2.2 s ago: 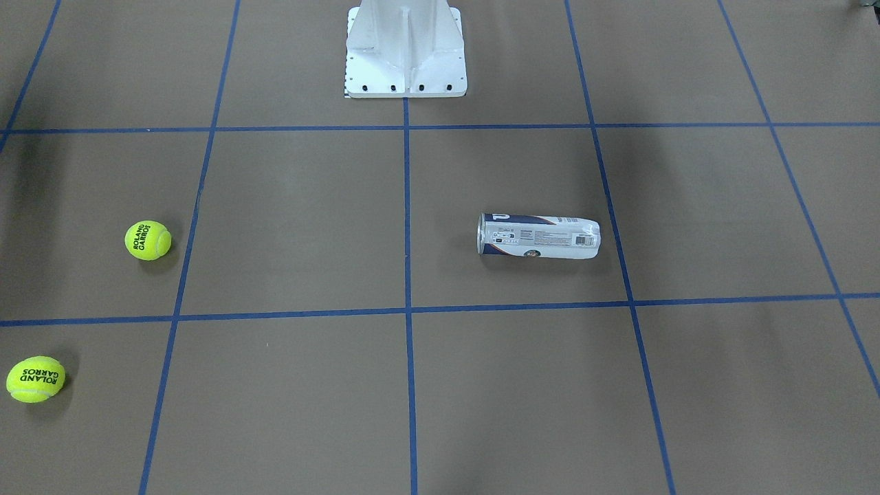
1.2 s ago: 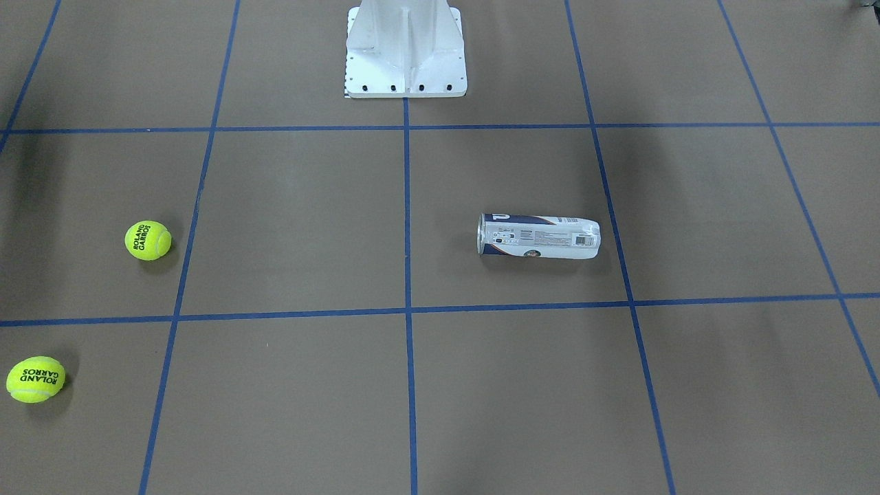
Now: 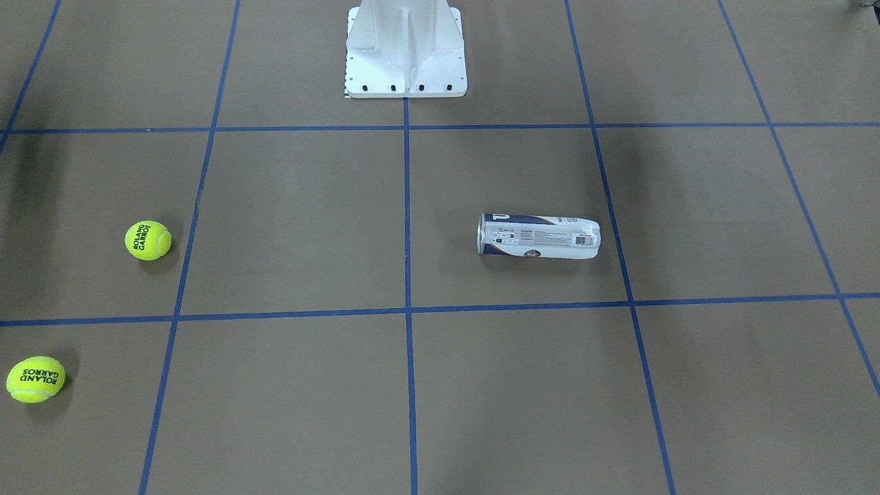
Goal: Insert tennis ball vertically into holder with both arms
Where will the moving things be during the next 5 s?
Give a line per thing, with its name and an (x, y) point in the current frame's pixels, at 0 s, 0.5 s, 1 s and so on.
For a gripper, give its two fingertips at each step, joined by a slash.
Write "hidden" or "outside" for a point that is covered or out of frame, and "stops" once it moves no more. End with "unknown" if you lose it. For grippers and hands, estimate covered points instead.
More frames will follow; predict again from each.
robot's left gripper: outside/(853, 207) (800, 248)/(751, 218) (648, 248)/(607, 203) (545, 234)/(518, 184) (513, 238)/(500, 192) (480, 239)/(475, 198) (477, 235)/(477, 196) (479, 245)/(479, 206) (481, 253)/(481, 214) (483, 256)/(483, 218) (482, 261)/(482, 224)

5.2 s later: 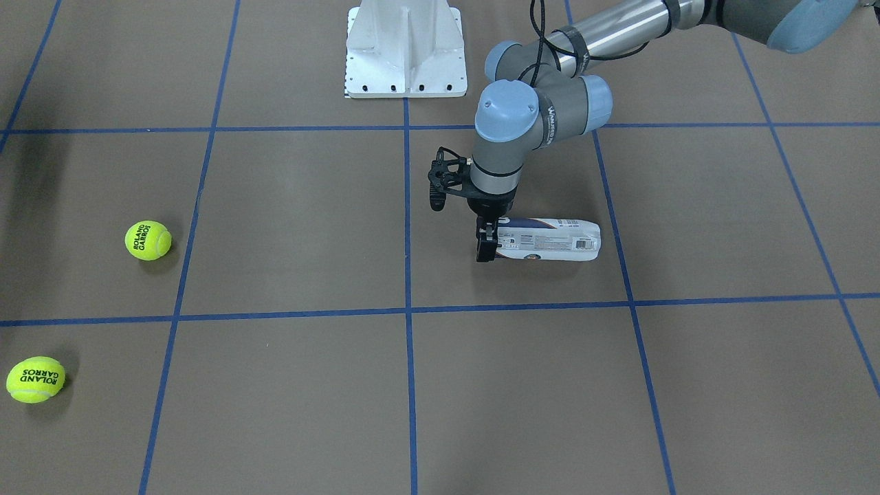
white and navy tennis ball can: (540, 239) (508, 237) (475, 234) (442, 231) (405, 217) (370, 203) (372, 203) (375, 203) (377, 206) stops
robot's left gripper: (482, 261)/(482, 225) (477, 260)/(477, 228) (450, 252)/(448, 221) (404, 233)/(388, 202) (388, 221)/(359, 188) (373, 197)/(340, 163) (377, 199)/(345, 164) (381, 198)/(348, 163) (384, 203)/(351, 168) stops
robot's right gripper: outside outside outside outside outside (41, 216)/outside (117, 214)/(67, 229) (155, 215)/(106, 229) (171, 230)/(121, 241) (174, 240)/(124, 250) (174, 238)/(125, 248)

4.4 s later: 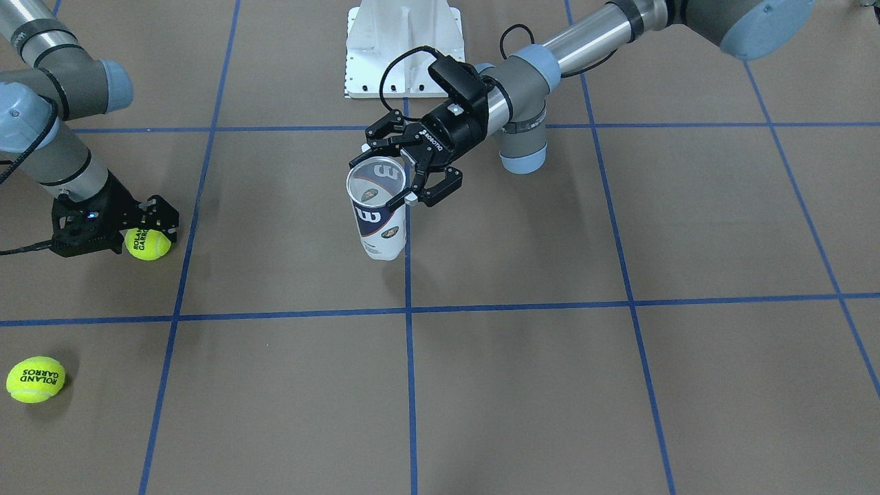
white and navy tennis ball can: (380, 209) (380, 209) (385, 209) (391, 208) stops
yellow tennis ball: (149, 241) (149, 241) (162, 239) (176, 237) (196, 231) (239, 208) (283, 186) (332, 173) (381, 165) (388, 166) (393, 167)
robot's left gripper: (385, 207)/(353, 172) (385, 207)/(353, 172) (386, 208)/(354, 173) (403, 210)/(371, 176) stops
robot's right gripper: (175, 240)/(124, 250) (174, 239)/(124, 249) (173, 239)/(132, 247) (182, 235)/(147, 243) (220, 230)/(183, 239) (265, 210)/(225, 219) (306, 187)/(266, 195) (369, 168)/(327, 174) (407, 168)/(364, 173) (415, 170)/(373, 175) (418, 171)/(377, 176)

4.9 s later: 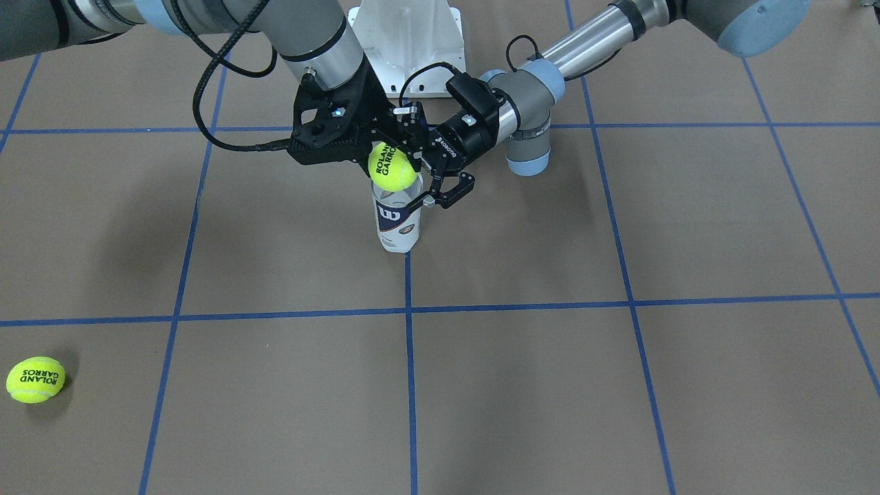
robot's right gripper: (418, 170)/(377, 175) (417, 174)/(377, 178) (418, 175)/(374, 179) (422, 174)/(365, 179) (410, 179)/(354, 183) (289, 243)/(230, 244) (133, 337)/(68, 337) (64, 376)/outside (62, 384)/outside (75, 375)/(16, 376) (69, 380)/(24, 381)

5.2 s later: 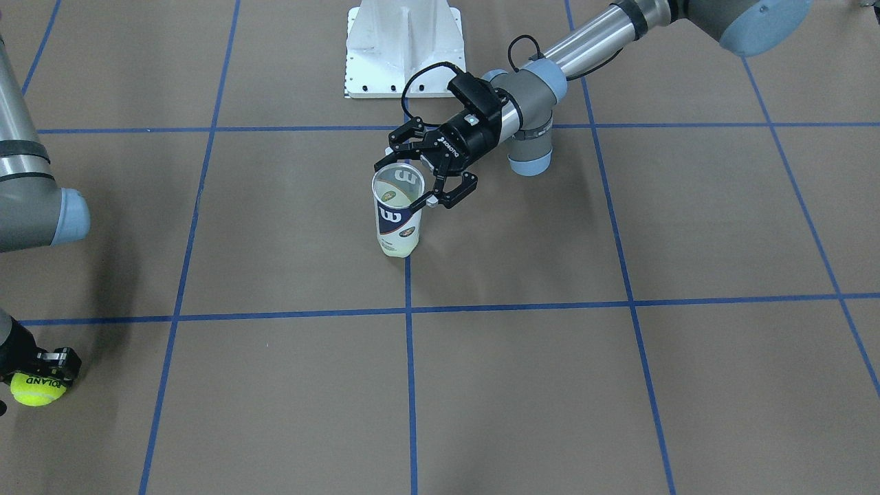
yellow tennis ball: (38, 382) (98, 351) (248, 261) (345, 204) (387, 180) (394, 183) (396, 189) (396, 195) (394, 200) stops
robot's left gripper: (409, 209)/(377, 173) (409, 209)/(376, 173) (409, 209)/(376, 173) (409, 209)/(376, 172) (408, 209)/(376, 173) (408, 209)/(376, 173) (409, 209)/(376, 173) (409, 209)/(377, 174) (409, 209)/(376, 173) (423, 194)/(387, 153) (530, 174)/(483, 137)
robot's right gripper: (75, 382)/(29, 384) (151, 339)/(108, 336) (293, 248)/(255, 244) (389, 203)/(351, 200) (415, 185)/(377, 183) (414, 177)/(377, 175) (413, 172)/(375, 170) (419, 168)/(367, 165) (377, 157)/(323, 154) (314, 169)/(260, 165) (257, 191)/(200, 190)

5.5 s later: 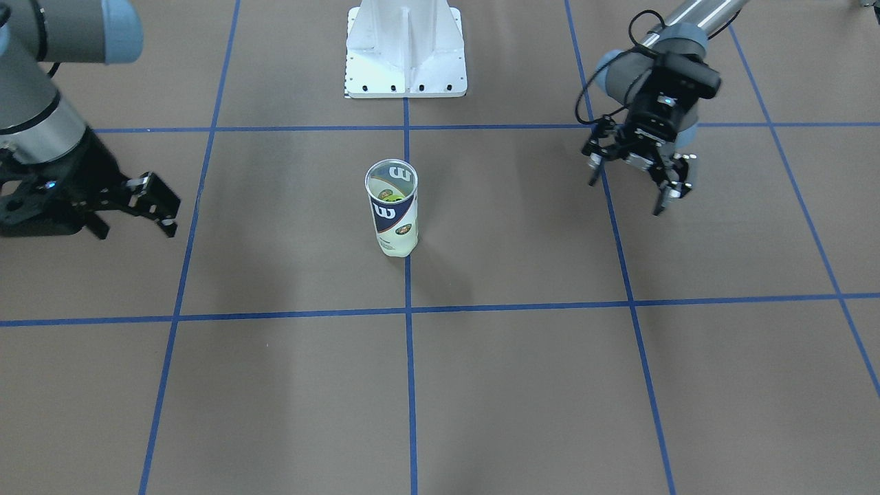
robot's left gripper: (657, 211)/(597, 185) (771, 269)/(700, 259) (851, 321)/(787, 320) (861, 316)/(802, 324) outside/(829, 295) outside outside outside outside outside outside
robot's right gripper: (173, 234)/(110, 236) (91, 270)/(21, 276) (53, 286)/outside outside outside outside outside outside outside outside outside

